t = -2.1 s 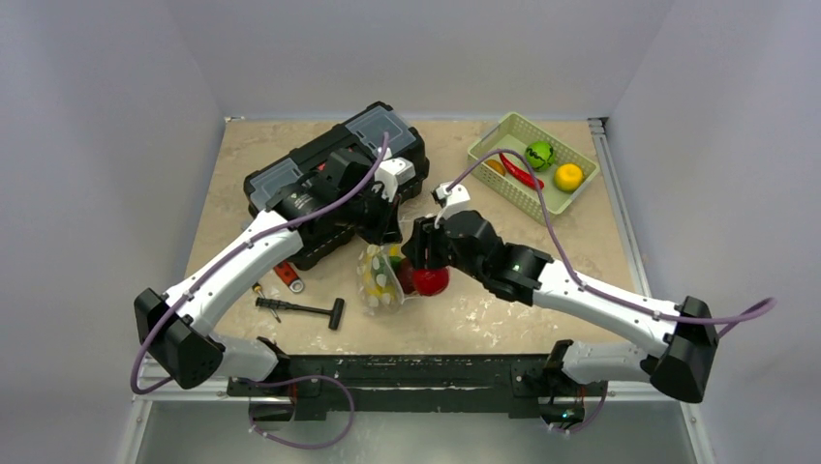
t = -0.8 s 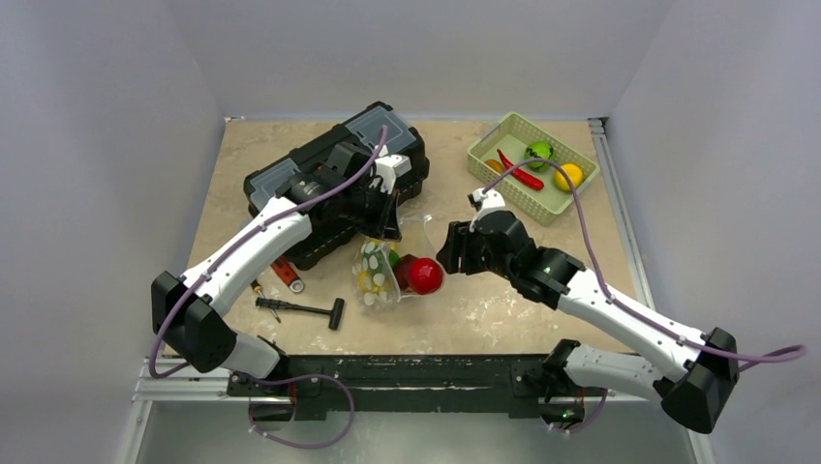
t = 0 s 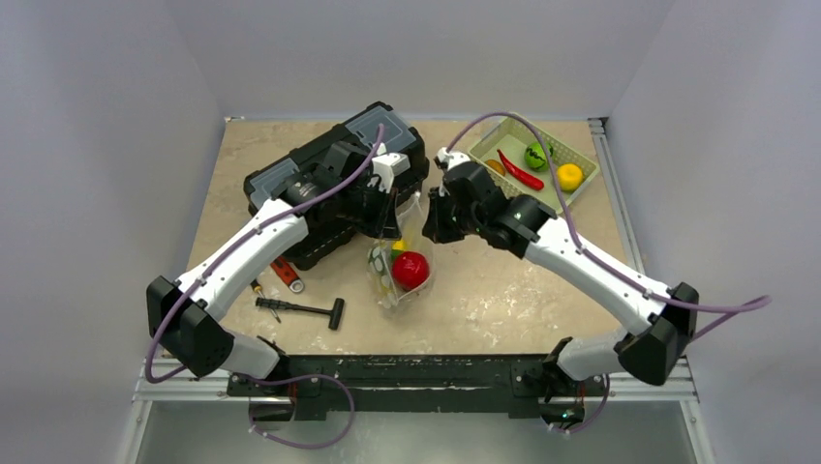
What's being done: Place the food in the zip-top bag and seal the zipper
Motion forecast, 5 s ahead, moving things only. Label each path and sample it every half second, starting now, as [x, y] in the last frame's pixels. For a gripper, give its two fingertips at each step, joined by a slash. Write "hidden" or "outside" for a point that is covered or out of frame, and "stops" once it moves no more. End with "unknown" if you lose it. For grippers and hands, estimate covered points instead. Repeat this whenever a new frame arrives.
red apple: [410, 269] [411, 250] [399, 247] [381, 255] [375, 264] stops
orange-brown potato: [494, 168] [494, 168] hidden [494, 168] [494, 168] [494, 168] [494, 168] [495, 167] [496, 169] [495, 167] [471, 182]
yellow banana: [395, 256] [390, 251] [392, 239] [384, 243] [375, 253] [374, 255] stops
robot's left gripper: [400, 236]/[400, 236] [383, 227]/[383, 227] [383, 224]/[383, 224] [382, 225]/[382, 225] [380, 227]/[380, 227] [380, 228]/[380, 228] stops
robot's right gripper: [426, 231]/[426, 231] [426, 232]/[426, 232] [421, 225]/[421, 225] [413, 211]/[413, 211] [411, 199]/[425, 196] [489, 140]/[512, 148] [497, 141]/[522, 152] [484, 160]/[509, 171] [480, 167]/[503, 177] [491, 162]/[499, 166] [499, 157]/[512, 162]

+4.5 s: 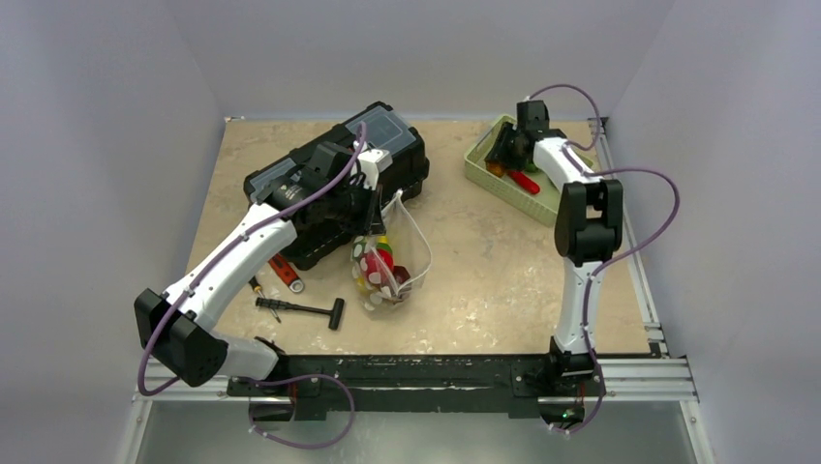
orange-brown potato: [495, 167] [470, 183] [444, 200] hidden hidden [409, 264] stops
robot's right gripper: [491, 160]/[501, 165] [496, 163]/[509, 168] [444, 214]/[459, 212] [397, 238]/[412, 230] [392, 243]/[423, 226] [394, 223]/[431, 209] [480, 157]/[515, 169] [524, 160]/[543, 185] [527, 175]/[535, 198] [528, 182]/[531, 195] [536, 175]/[536, 175]

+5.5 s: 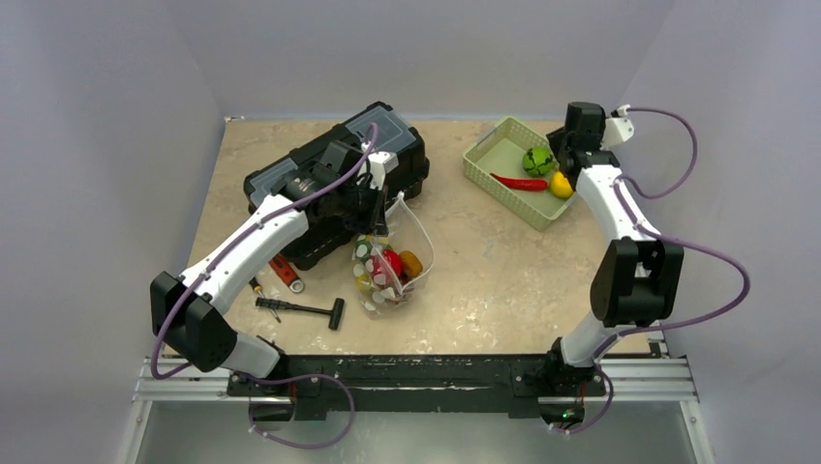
red chili pepper: [520, 183] [527, 184] [529, 188] [533, 183] [518, 164] [476, 176] [423, 225] [412, 241] [409, 254] [409, 263] [412, 267]
robot's right gripper: [558, 138]/[562, 147] [532, 175]/[544, 191] [525, 178]/[536, 190] [529, 186]/[533, 192] [546, 134]/[550, 141] [454, 176]/[461, 172] [412, 212]/[418, 205] [404, 228]/[410, 228] [400, 235]/[414, 237] [414, 225]/[433, 222] [427, 234]/[443, 229]

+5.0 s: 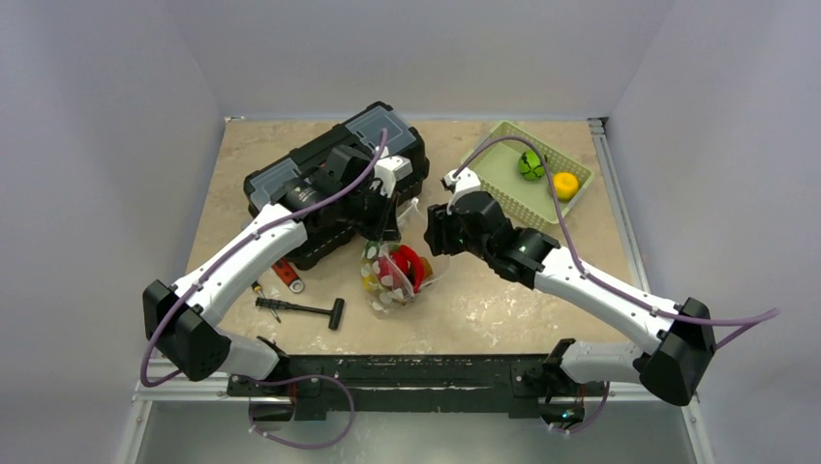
clear zip-top bag: [399, 263] [400, 265] [405, 275] [402, 284] [404, 288] [403, 291] [402, 293] [395, 291] [389, 288] stops
red apple: [393, 269] [392, 272] [393, 289] [389, 301] [391, 300] [392, 299] [389, 298] [383, 295] [378, 291] [372, 279] [373, 283]
orange-brown potato: [421, 268] [418, 268] [411, 268] [409, 282] [408, 282] [408, 285] hidden hidden [402, 296] [395, 295] [395, 300]
red chili pepper: [412, 267] [409, 266] [402, 267] [398, 278] [401, 276] [408, 275] [410, 275] [406, 279] [405, 274] [403, 275] [404, 282]
dark purple fruit: [403, 287] [406, 290] [424, 304] [419, 313] [422, 313] [419, 318] [413, 322] [401, 323] [390, 321] [377, 311] [376, 315]
green avocado: [381, 254] [383, 256] [391, 269] [388, 278] [389, 275] [393, 274] [395, 275] stops
yellow banana: [378, 268] [378, 269] hidden hidden hidden hidden hidden hidden [412, 285] stops
robot's left gripper: [400, 238]/[400, 238] [394, 240]/[394, 240] [386, 254]/[386, 254] [381, 261]/[390, 261] [383, 242]/[410, 241] [387, 229]/[406, 227] [399, 225]/[400, 225] [416, 232]/[416, 232] [406, 236]/[406, 236] [409, 241]/[409, 241] [409, 244]/[409, 244]
robot's right gripper: [427, 235]/[444, 229] [433, 258]/[433, 258] [417, 256]/[417, 256] [412, 266]/[412, 266] [409, 269]/[409, 269] [408, 272]/[408, 272] [399, 274]/[399, 274] [382, 282]/[398, 264] [408, 235]/[429, 216] [415, 254]/[427, 228] [415, 269]/[417, 242]

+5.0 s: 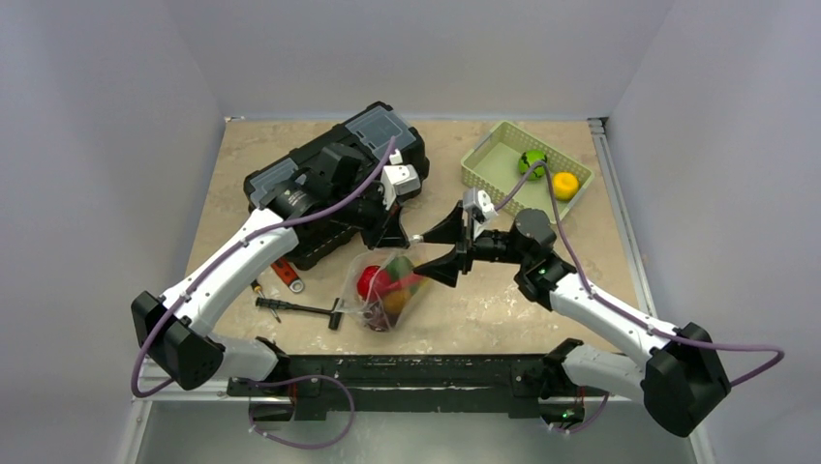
clear zip-top bag: [384, 288] [386, 291] [389, 288] [395, 287] stops
red chili pepper: [404, 282] [410, 286] [414, 292] [419, 287] [423, 283] [422, 281] [421, 282] stops
green avocado: [400, 270] [403, 278] [409, 283] stops
yellow banana: [413, 290] [418, 296] [423, 305] [428, 299] [435, 293] stops
robot's left gripper: [409, 244]/[409, 244] [410, 249]/[410, 249] [408, 240]/[411, 246] [397, 241]/[405, 262] [405, 248]/[408, 257] [405, 252]/[405, 252] [405, 256]/[405, 256] stops
robot's right gripper: [415, 268]/[418, 241] [419, 259]/[418, 244] [415, 253]/[415, 253] [418, 249]/[418, 249] [420, 242]/[420, 242] [418, 252]/[419, 249] [416, 259]/[422, 240] [416, 256]/[421, 238] [413, 253]/[413, 241] stops

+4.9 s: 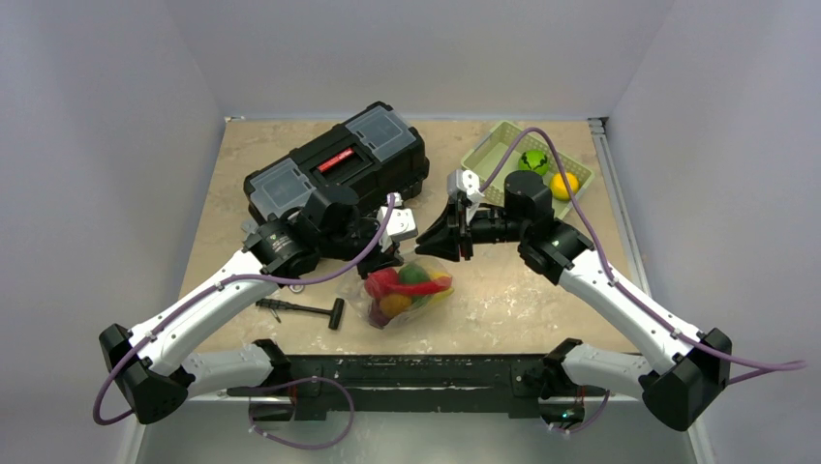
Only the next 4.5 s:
robot's right gripper: [416, 248]/[417, 243] [413, 254]/[413, 244] [411, 253]/[411, 253] [406, 259]/[405, 258] [398, 268]/[398, 267] [394, 265]/[394, 264] [419, 253]/[419, 238] [410, 271]/[409, 257] [406, 263]/[406, 263] [407, 264]/[407, 264]

